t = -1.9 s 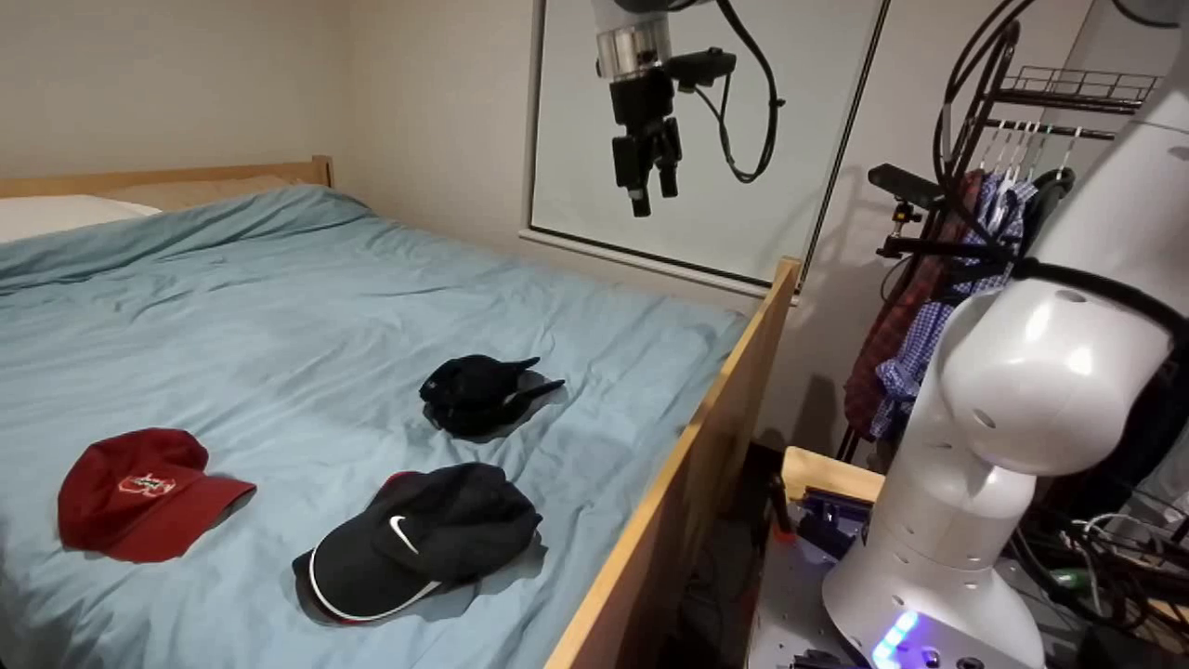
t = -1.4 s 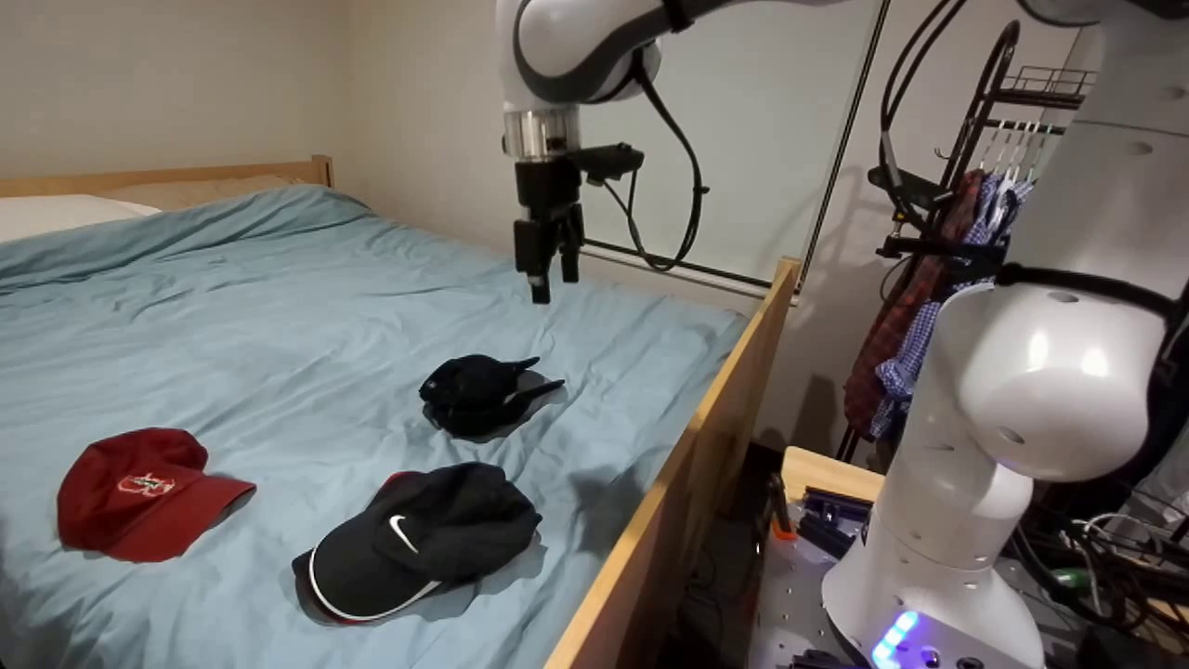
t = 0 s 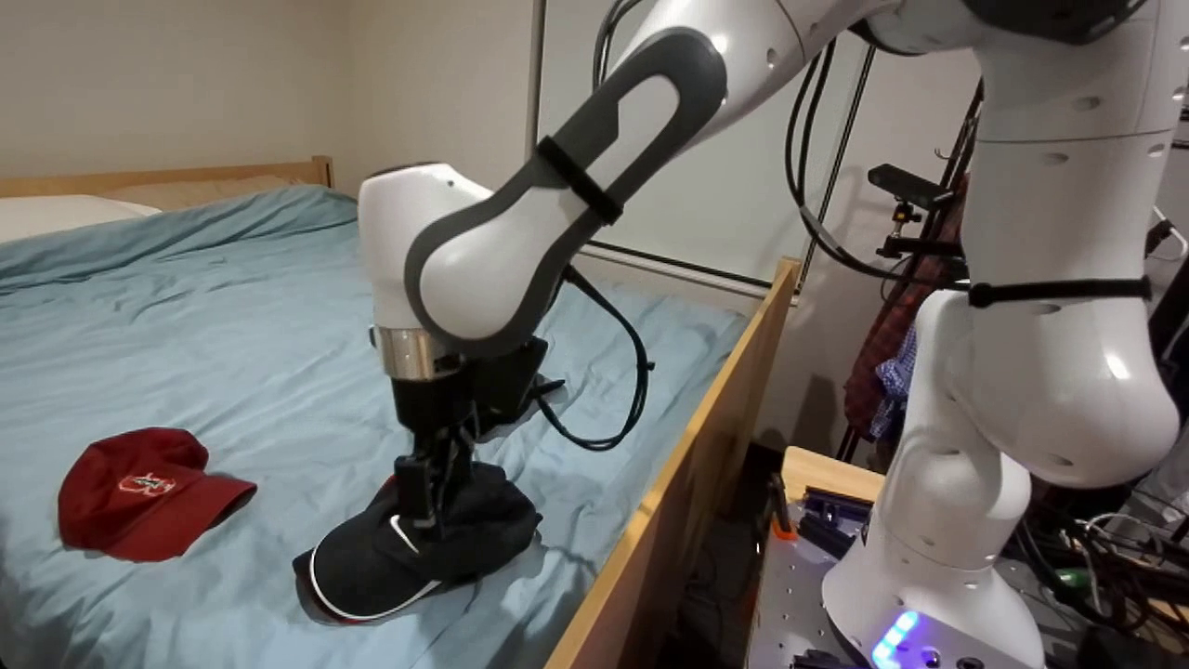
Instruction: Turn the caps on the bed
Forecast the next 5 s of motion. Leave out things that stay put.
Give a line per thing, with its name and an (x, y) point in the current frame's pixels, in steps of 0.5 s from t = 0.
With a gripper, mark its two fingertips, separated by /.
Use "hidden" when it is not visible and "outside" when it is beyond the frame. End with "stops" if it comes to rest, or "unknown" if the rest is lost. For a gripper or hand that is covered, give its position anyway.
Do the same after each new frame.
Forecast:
black Nike cap with white trim: (424, 539) (424, 539) (424, 539) (424, 539) (424, 539) (424, 539) (426, 536) (433, 529) (441, 520) (444, 510) (441, 506)
black and red cap with S logo: (412, 546) hidden hidden (412, 546) (412, 546) (412, 546) (415, 544) (421, 537) (426, 529) (427, 519) (425, 516)
gripper: (467, 479)/(438, 532) (409, 553)/(358, 633) (360, 566)/(300, 648) (386, 553)/(342, 615) (359, 576)/(336, 605) (320, 530)/(317, 532) (344, 564)/(316, 598) (380, 545)/(333, 612) (393, 540)/(351, 608) (380, 543)/(357, 579) (348, 478)/(344, 482)

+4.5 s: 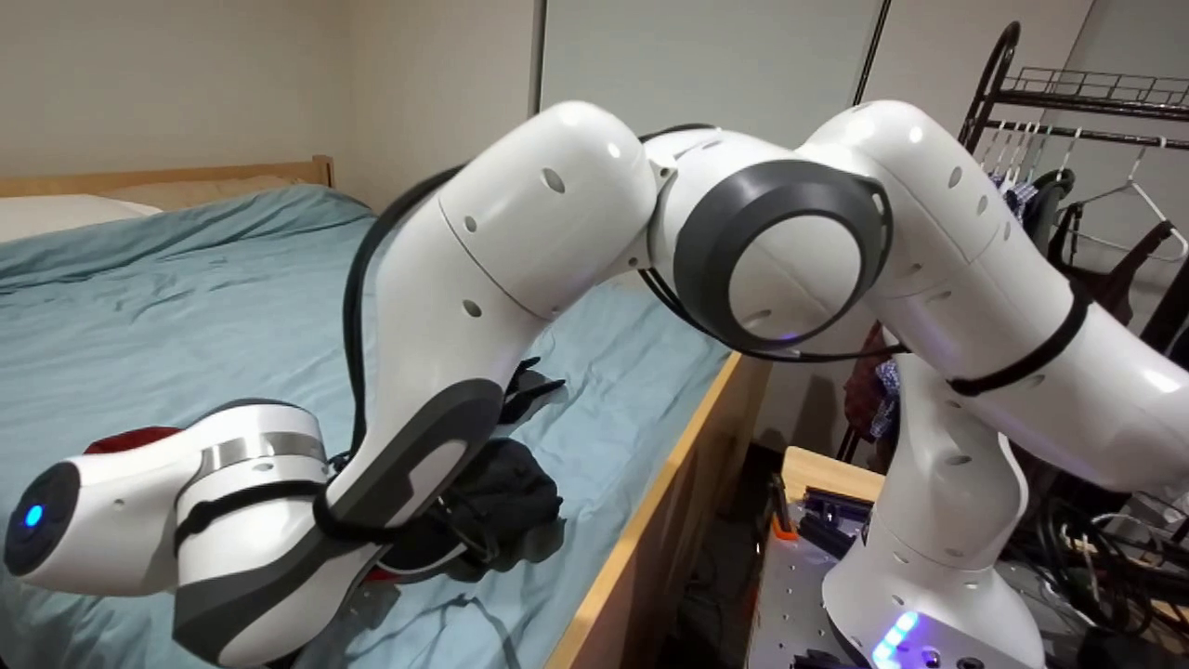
gripper: (378, 541)/(356, 574) (347, 474)/(344, 478) (319, 467)/(317, 469) (251, 549)/(238, 570) (351, 498)/(323, 552) (400, 464)/(367, 529) (401, 464)/(359, 524) (406, 420)/(375, 475) (398, 408)/(386, 457) (403, 415)/(400, 460) (403, 406)/(405, 450)

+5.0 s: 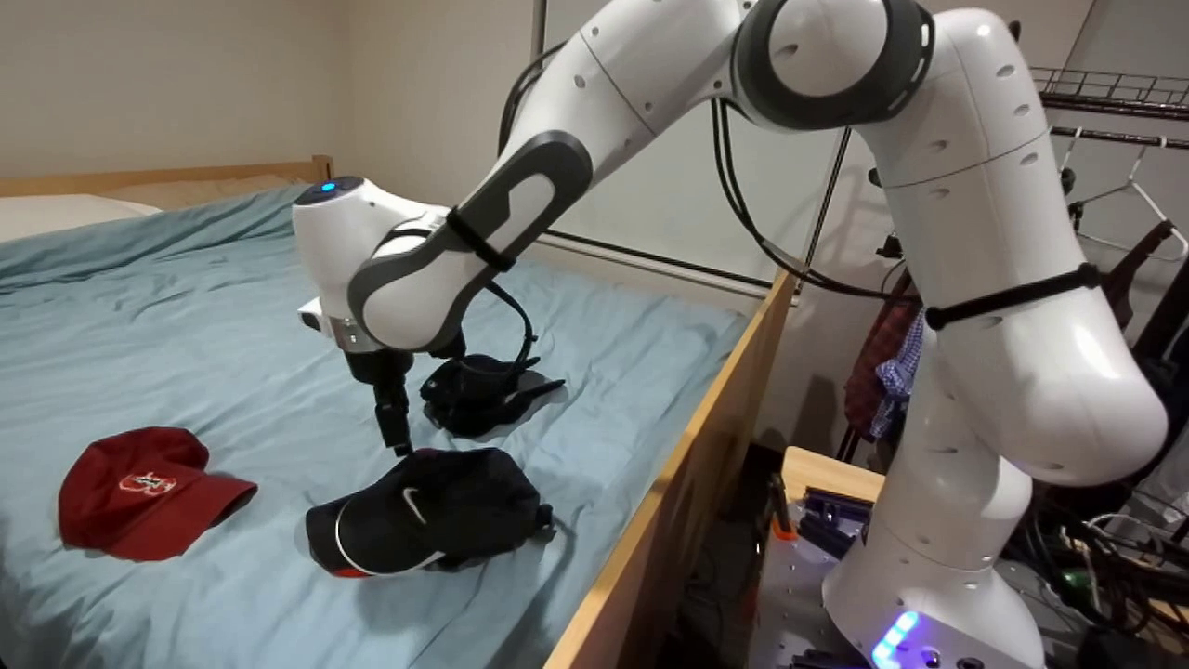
black Nike cap with white trim: (440, 511) (439, 514) (439, 516) (430, 518) (392, 487) (328, 466) (308, 449) (275, 455) (232, 469) (189, 484) (224, 479)
black and red cap with S logo: (424, 518) (423, 520) (422, 522) (415, 524) (378, 495) (312, 474) (290, 462) (252, 474) (203, 495) (154, 515) (194, 517)
gripper: (403, 406)/(405, 450) (448, 433)/(461, 465) (468, 473)/(482, 498) (445, 485)/(450, 499) (412, 459)/(413, 463) (338, 425)/(341, 429) (344, 413)/(348, 416) (252, 419)/(258, 422) (222, 420)/(231, 421) (175, 434)/(185, 434) (199, 441)/(210, 440)

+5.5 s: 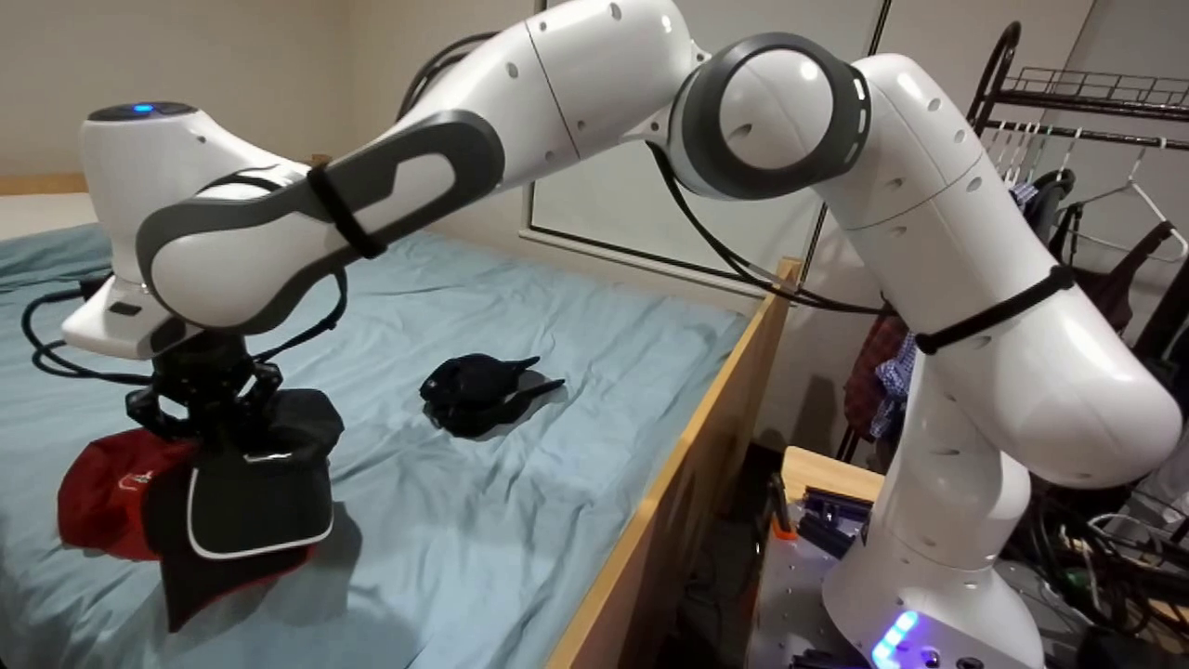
black Nike cap with white trim: (262, 472) (290, 493) (301, 503) (312, 509) (318, 508) (318, 508) (316, 506) (316, 505) (300, 501) (243, 469) (171, 427)
black and red cap with S logo: (238, 517) (269, 543) (285, 554) (299, 559) stops
gripper: (220, 450)/(230, 447) (241, 487)/(249, 481) (246, 524)/(252, 517) (274, 511)/(284, 498) (271, 521)/(309, 482) (253, 528)/(312, 476) (242, 516)/(306, 467) (260, 507)/(298, 479) (271, 489)/(276, 486) (228, 407)/(231, 405) (156, 381)/(159, 379)

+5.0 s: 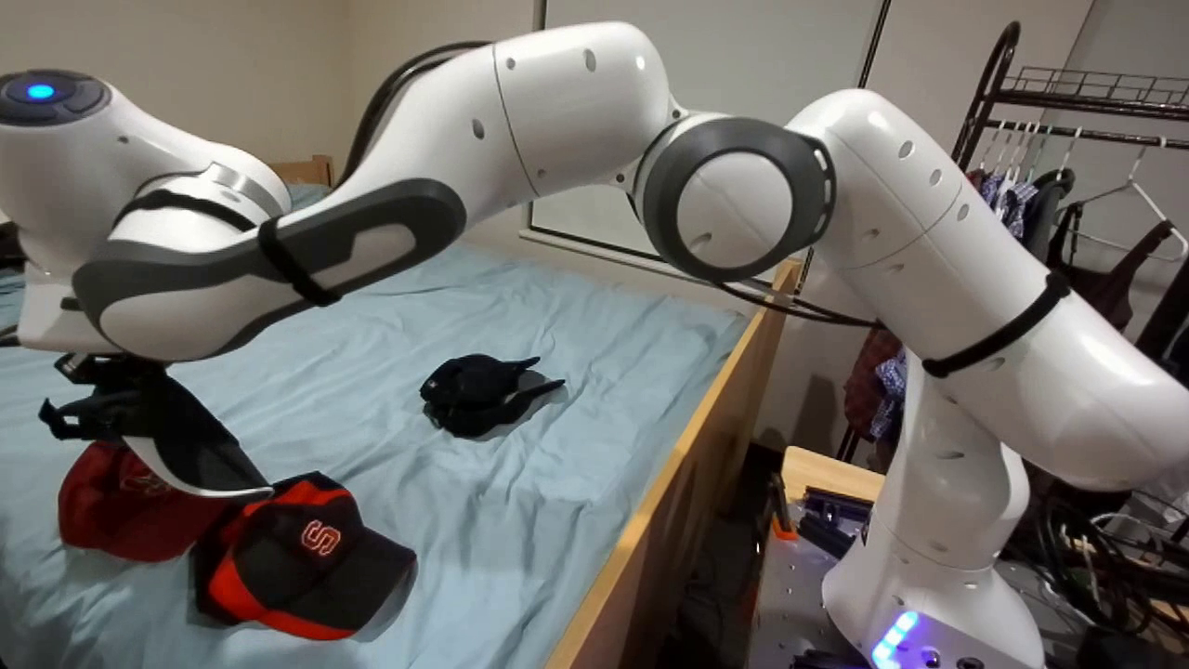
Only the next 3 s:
black Nike cap with white trim: (171, 427) (174, 428) (169, 431) hidden hidden hidden (158, 481)
gripper: (156, 381)/(159, 379) (165, 356)/(168, 354) (174, 349)/(177, 347) (185, 377)/(186, 375) (167, 408)/(171, 401) (132, 449)/(169, 411) (99, 437)/(180, 378)

